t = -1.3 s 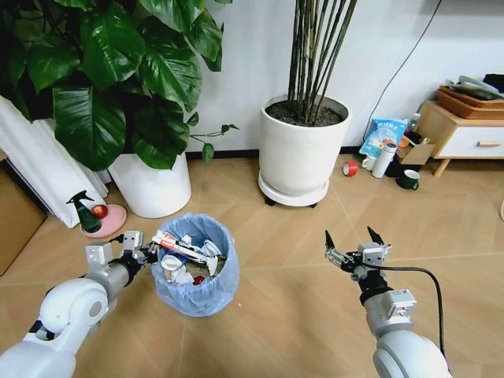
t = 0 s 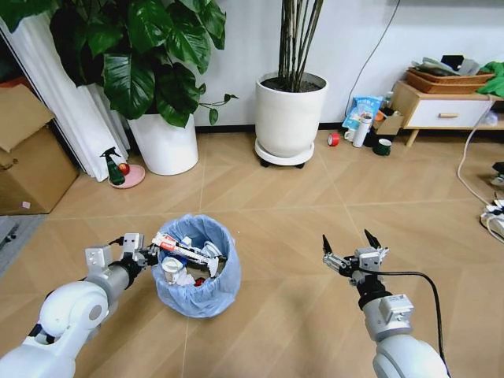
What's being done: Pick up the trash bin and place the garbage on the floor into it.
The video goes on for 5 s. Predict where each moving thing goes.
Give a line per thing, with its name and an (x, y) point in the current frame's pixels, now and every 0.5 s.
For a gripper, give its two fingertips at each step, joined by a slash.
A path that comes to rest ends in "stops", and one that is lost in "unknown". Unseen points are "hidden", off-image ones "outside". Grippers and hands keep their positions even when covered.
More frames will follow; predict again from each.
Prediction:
trash bin with blue liner: (196, 265) (197, 264) (197, 264) (197, 263) (197, 263) (197, 263) (196, 263) (197, 263) (188, 264) (181, 267) (179, 269)
robot's left gripper: (164, 244)/(164, 244) (165, 243)/(165, 243) (164, 242)/(164, 242) (164, 242)/(164, 242) (164, 242)/(164, 242) (164, 242)/(165, 242) (164, 242)/(164, 242) (164, 242)/(164, 242) (155, 247)/(155, 247) (141, 259)/(141, 259) (140, 268)/(140, 268)
robot's right gripper: (362, 231)/(326, 237) (360, 231)/(324, 237) (359, 231)/(324, 237) (359, 231)/(324, 237) (358, 232)/(323, 237) (358, 232)/(323, 237) (358, 233)/(324, 237) (359, 233)/(325, 237) (364, 227)/(330, 231) (367, 226)/(333, 229) (368, 226)/(335, 228)

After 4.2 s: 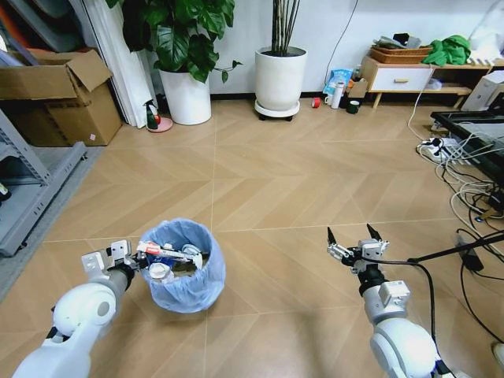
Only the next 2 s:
robot's left gripper: (147, 252)/(147, 252) (140, 264)/(140, 264) (138, 271)/(141, 270) (126, 265)/(145, 257) (100, 239)/(133, 229)
robot's right gripper: (365, 225)/(331, 229) (367, 225)/(334, 228) (369, 226)/(335, 228) (369, 223)/(336, 225) (383, 215)/(348, 214)

